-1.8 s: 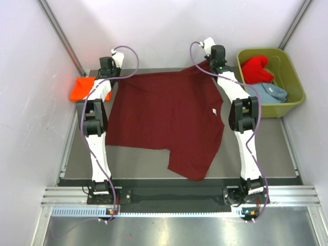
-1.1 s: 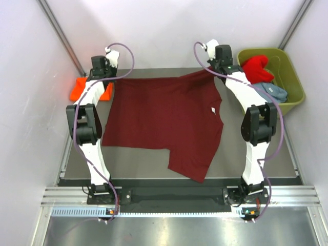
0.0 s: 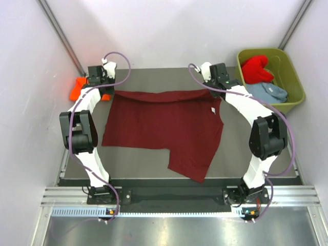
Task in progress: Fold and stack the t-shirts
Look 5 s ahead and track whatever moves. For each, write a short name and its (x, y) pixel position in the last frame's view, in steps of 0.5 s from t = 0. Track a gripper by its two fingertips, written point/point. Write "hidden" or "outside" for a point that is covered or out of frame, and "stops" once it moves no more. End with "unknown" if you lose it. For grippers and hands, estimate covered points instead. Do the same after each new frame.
robot's left gripper: (113, 90)/(113, 90) (115, 95)/(115, 95) (111, 98)/(111, 98) (108, 87)/(110, 87) (128, 95)/(129, 94) (131, 100)/(132, 100) (131, 100)/(131, 100) (131, 100)/(132, 100) (131, 100)/(132, 100) (130, 103)/(131, 103) (129, 102)/(130, 102)
robot's right gripper: (216, 91)/(216, 91) (215, 96)/(215, 96) (211, 102)/(211, 102) (209, 97)/(211, 95) (193, 104)/(196, 101) (191, 102)/(194, 100) (194, 101)/(194, 101) (189, 104)/(189, 104) (190, 108)/(194, 105) (204, 106)/(211, 105) (207, 105)/(214, 106)

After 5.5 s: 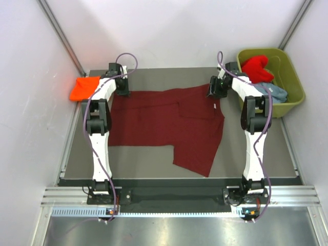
robot's left gripper: (129, 96)/(130, 96) (130, 92)/(132, 92) (122, 85)/(128, 85) (119, 116)/(126, 115) (111, 115)/(118, 114) (111, 117)/(118, 115) (111, 119)/(118, 117) (109, 119)/(115, 117) (106, 130)/(112, 127) (103, 138)/(109, 135) (106, 143)/(111, 140)
robot's right gripper: (207, 97)/(214, 98) (208, 93)/(215, 94) (215, 91)/(229, 85) (213, 150)/(217, 138) (215, 165)/(214, 153) (216, 174)/(213, 164) (212, 173)/(210, 164) (211, 170)/(209, 165) (210, 163)/(210, 163) (208, 159)/(208, 159) (209, 158)/(209, 158)

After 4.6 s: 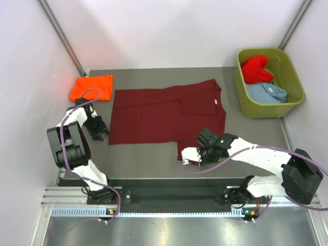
maroon t-shirt: (172, 120) (172, 120) (172, 120) (170, 117) (169, 112) (169, 107) (170, 104) stops
robot's left gripper: (104, 140)/(110, 136) (106, 143)/(111, 140) (110, 143)/(112, 142) (111, 142)/(111, 142) (110, 128)/(110, 128) (114, 111)/(114, 111) (116, 103)/(116, 103) (115, 104)/(115, 104) (111, 104)/(115, 103) (110, 108)/(117, 105) (111, 114)/(118, 111)
robot's right gripper: (208, 158)/(208, 158) (209, 157)/(209, 157) (208, 156)/(208, 156) (210, 147)/(210, 147) (211, 126)/(211, 126) (212, 102)/(212, 102) (208, 84)/(208, 84) (212, 81)/(212, 81) (210, 81)/(213, 78) (208, 83)/(217, 75) (211, 98)/(222, 98)

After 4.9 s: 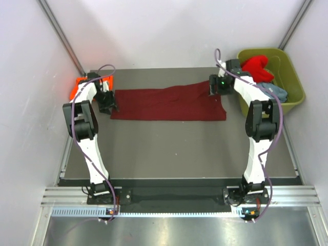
maroon t-shirt: (171, 102) (171, 102) (173, 103) (176, 104) (175, 105) (173, 107) (173, 108) stops
robot's left gripper: (111, 114)/(118, 111) (116, 114)/(116, 114) (118, 115)/(118, 115) (126, 127)/(126, 127) (127, 136)/(127, 136) (135, 141)/(138, 141) (124, 135)/(131, 136) (119, 124)/(126, 123) (121, 125)/(123, 125) (123, 125)/(123, 125) (124, 129)/(124, 129)
robot's right gripper: (209, 95)/(220, 95) (211, 106)/(222, 108) (216, 107)/(217, 107) (217, 100)/(217, 100) (216, 88)/(216, 88) (210, 82)/(214, 83) (217, 79)/(226, 83) (213, 91)/(221, 96) (211, 90)/(219, 95) (213, 95)/(220, 99) (216, 93)/(216, 93)

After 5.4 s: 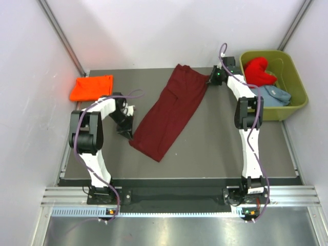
maroon t-shirt: (170, 112) (173, 115) (178, 118) stops
robot's left gripper: (133, 140)/(133, 140) (141, 147)/(141, 147) (154, 156)/(154, 156) (154, 159)/(160, 161) (148, 152)/(158, 153) (149, 156)/(158, 155) (150, 164)/(158, 162) (151, 162)/(159, 160) (152, 162)/(159, 160) (154, 161)/(159, 160) (157, 161)/(157, 161)
robot's right gripper: (206, 83)/(206, 83) (199, 82)/(199, 82) (200, 81)/(200, 81) (198, 78)/(203, 80) (206, 102)/(213, 106) (202, 152)/(209, 156) (198, 159)/(204, 163) (191, 160)/(196, 164) (187, 161)/(191, 164) (190, 166)/(191, 166) (189, 163)/(189, 163)

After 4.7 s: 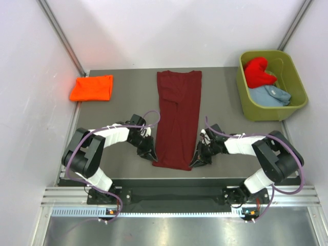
maroon t-shirt: (178, 119) (177, 117) (179, 108) (179, 104) (179, 101) stops
robot's left gripper: (157, 161)/(157, 161) (158, 157)/(158, 157) (161, 137)/(161, 137) (164, 117)/(164, 117) (165, 104)/(165, 104) (160, 102)/(163, 102) (154, 97)/(161, 96) (159, 118)/(165, 117) (158, 122)/(165, 120) (158, 123)/(165, 121) (162, 126)/(163, 125)
robot's right gripper: (190, 166)/(190, 166) (190, 154)/(190, 154) (199, 139)/(199, 139) (200, 120)/(200, 120) (196, 107)/(196, 107) (195, 103)/(199, 104) (185, 99)/(192, 99) (174, 114)/(180, 115) (173, 97)/(179, 97) (182, 105)/(189, 107) (198, 120)/(204, 125)

